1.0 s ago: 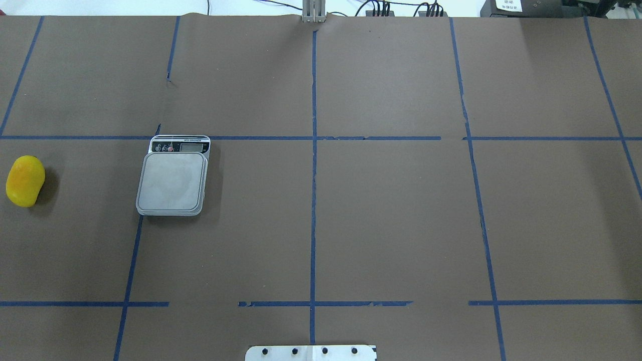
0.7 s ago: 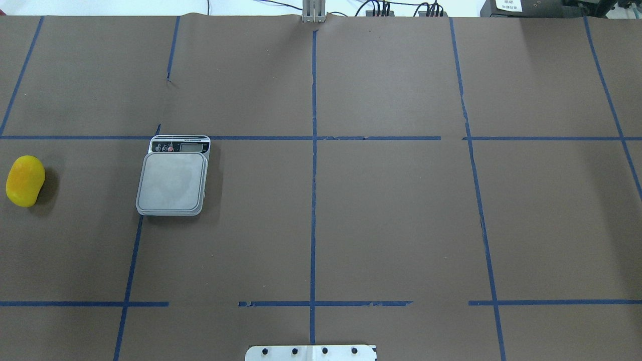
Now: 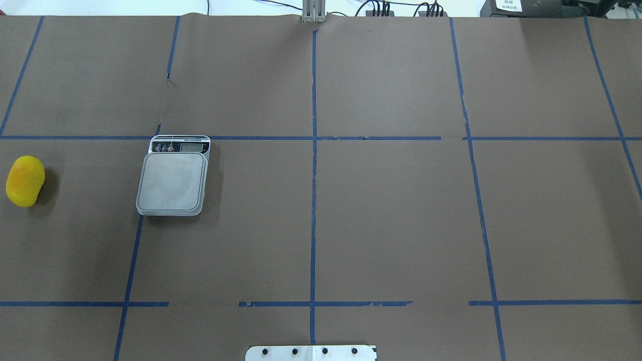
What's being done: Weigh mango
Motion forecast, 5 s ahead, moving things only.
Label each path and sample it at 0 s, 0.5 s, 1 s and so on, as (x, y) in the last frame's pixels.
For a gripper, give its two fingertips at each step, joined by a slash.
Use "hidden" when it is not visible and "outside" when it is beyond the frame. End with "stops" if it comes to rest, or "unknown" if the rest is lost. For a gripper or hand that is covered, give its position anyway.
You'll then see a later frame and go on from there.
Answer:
yellow mango: (25, 180) (25, 180) (25, 180) (25, 180) (25, 180) (29, 170) (62, 141) (121, 157) (154, 170) (160, 174) (162, 174)
robot gripper: outside (15, 154)/(1, 153) (38, 170)/(5, 166) (44, 185)/(9, 181) (42, 190)/(8, 184) (45, 180)/(10, 174) (80, 151)/(44, 146) (140, 165)/(105, 162) (172, 178)/(138, 175) (146, 164)/(114, 160) (79, 124)/(49, 116)

